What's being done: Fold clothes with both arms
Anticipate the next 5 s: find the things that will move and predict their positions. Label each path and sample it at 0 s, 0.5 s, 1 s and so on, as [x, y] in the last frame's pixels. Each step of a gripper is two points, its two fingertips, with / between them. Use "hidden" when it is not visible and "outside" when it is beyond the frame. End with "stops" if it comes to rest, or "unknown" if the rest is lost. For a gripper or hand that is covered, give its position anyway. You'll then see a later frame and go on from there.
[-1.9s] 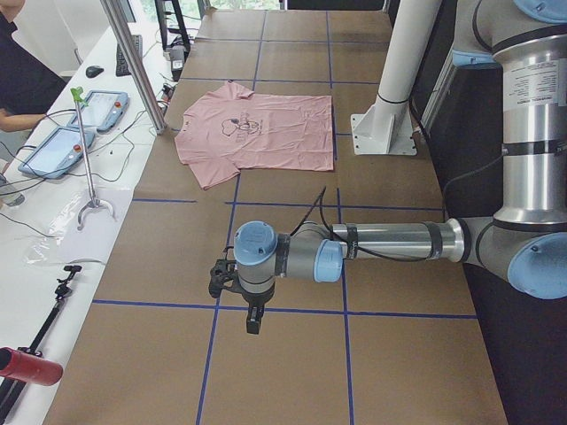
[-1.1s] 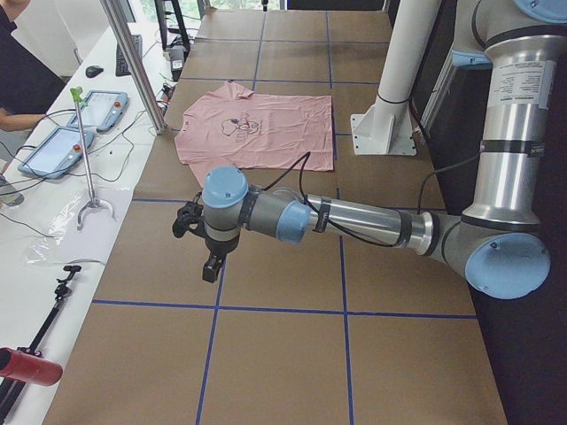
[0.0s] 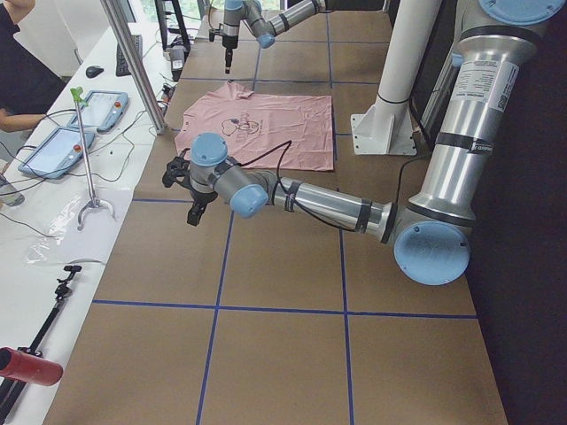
robot's left gripper: [196, 221]/[209, 198] [195, 217]/[207, 194] [195, 215]/[207, 192] [195, 215]/[207, 192] [195, 215]/[207, 191] [195, 215]/[207, 192] [195, 217]/[208, 193] [195, 218]/[208, 194] [195, 217]/[207, 193] [197, 206]/[207, 184] [216, 185]/[217, 166]
robot's right gripper: [228, 74]/[229, 67] [229, 82]/[230, 73] [232, 85]/[232, 77] [232, 86]/[232, 80] [231, 85]/[231, 82] [229, 83]/[229, 83] [232, 89]/[232, 89] [221, 100]/[221, 100] [218, 108]/[218, 107] [223, 107]/[223, 100] [247, 82]/[250, 71]

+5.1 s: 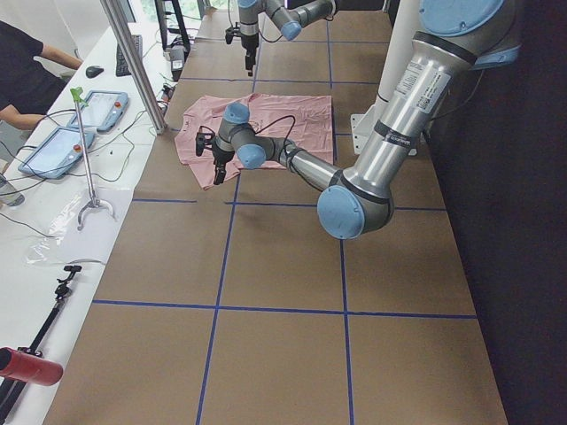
robot's left gripper: [216, 184]/[216, 166] [206, 190]/[206, 174] [203, 193]/[203, 178] [202, 191]/[203, 179] [204, 190]/[204, 181] [203, 185]/[204, 182] [205, 165]/[205, 165] [217, 140]/[217, 140] [221, 136]/[220, 136] [221, 136]/[220, 126] [237, 143]/[235, 125]
robot's right gripper: [252, 76]/[254, 66] [262, 65]/[264, 56] [263, 63]/[266, 53] [263, 63]/[265, 53] [263, 63]/[265, 53] [263, 63]/[265, 53] [263, 63]/[265, 53] [263, 63]/[266, 53] [262, 63]/[265, 53] [262, 63]/[265, 54] [270, 65]/[272, 57]

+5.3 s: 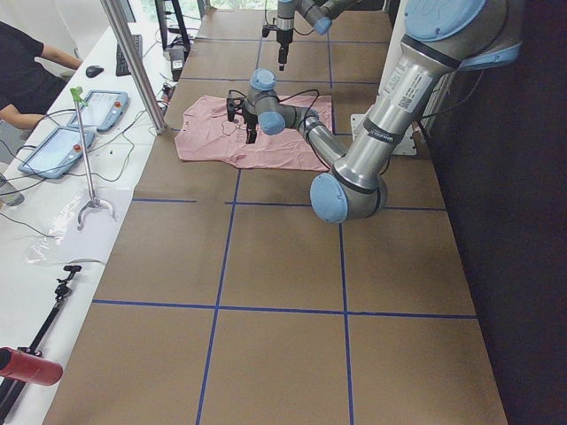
robot's left gripper: [248, 144]/[246, 125] [268, 149]/[267, 130] [270, 149]/[269, 130] [270, 149]/[270, 130] [270, 149]/[270, 130] [271, 149]/[270, 130] [272, 149]/[271, 130] [274, 149]/[273, 130] [274, 149]/[274, 130] [286, 151]/[283, 132] [319, 159]/[312, 142]
robot's right gripper: [282, 71]/[285, 64] [310, 91]/[312, 84] [324, 100]/[326, 91] [325, 101]/[327, 92] [327, 101]/[328, 92] [328, 101]/[329, 95] [328, 101]/[329, 96] [329, 101]/[329, 97] [329, 99]/[329, 98] [328, 95]/[328, 95] [327, 92]/[327, 92]

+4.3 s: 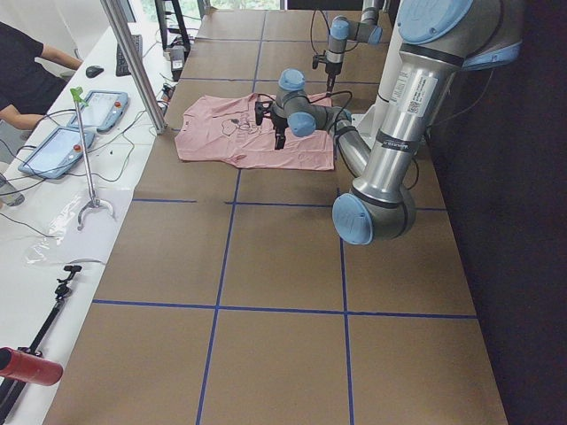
pink T-shirt: [255, 132] [255, 132] [256, 131] [256, 131] [256, 131] [257, 131] [258, 129] [260, 128] [276, 127] [290, 128] [285, 131]
robot's left gripper: [277, 149]/[276, 131] [305, 155]/[300, 137] [329, 164]/[321, 149] [333, 173]/[324, 159] [336, 176]/[327, 163] [335, 174]/[329, 164] [332, 165]/[332, 165] [333, 158]/[333, 158] [351, 145]/[350, 145] [384, 132]/[384, 131] [359, 128]/[359, 128]
robot's right gripper: [329, 97]/[329, 97] [327, 93]/[327, 93] [327, 92]/[327, 92] [327, 92]/[327, 92] [326, 92]/[326, 92] [326, 91]/[326, 91] [326, 91]/[326, 91] [329, 87]/[329, 87] [344, 79]/[344, 78] [357, 70]/[357, 70] [338, 75]/[338, 75]

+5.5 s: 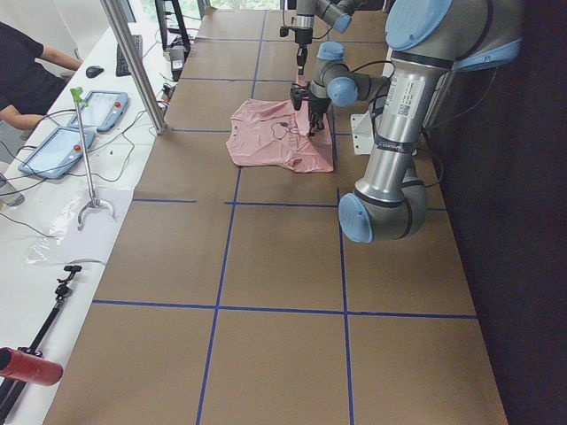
robot's left gripper: [312, 136]/[312, 136] [271, 151]/[271, 150] [252, 163]/[252, 162] [247, 168]/[247, 168] [247, 164]/[246, 164] [247, 162]/[247, 161] [249, 166]/[246, 153] [250, 165]/[246, 148] [254, 162]/[249, 146] [258, 160]/[252, 143] [259, 159]/[254, 142]
robot's right gripper: [302, 75]/[302, 75] [271, 80]/[271, 80] [256, 87]/[256, 86] [252, 88]/[253, 88] [253, 90]/[253, 89] [255, 92]/[255, 91] [254, 93]/[258, 89] [258, 92]/[265, 86] [282, 96]/[288, 89] [295, 100]/[299, 92] [297, 102]/[301, 94]

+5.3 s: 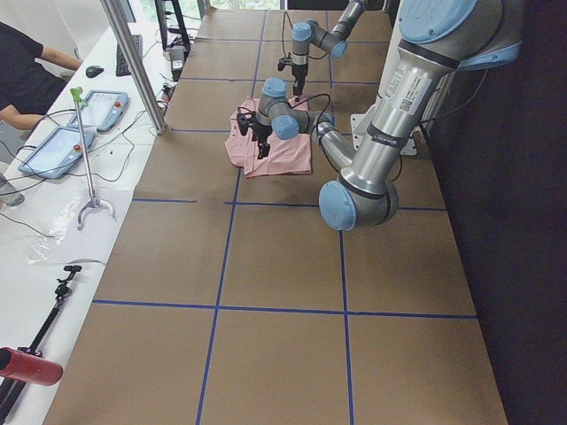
pink T-shirt: [270, 137] [275, 133] [280, 128] [285, 124] [290, 122] [295, 120] stops
robot's left gripper: [260, 159]/[254, 142] [260, 160]/[255, 143] [260, 160]/[255, 143] [261, 159]/[256, 142] [265, 153]/[260, 136] [296, 152]/[287, 137] [319, 156]/[307, 143] [325, 158]/[312, 146] [323, 160]/[313, 151] [319, 156]/[316, 154] [311, 153]/[311, 153]
robot's right gripper: [298, 102]/[301, 96] [299, 99]/[299, 99] [303, 95]/[303, 95] [326, 87]/[326, 87] [348, 88]/[349, 84] [336, 85]/[339, 77] [326, 83]/[331, 76] stops

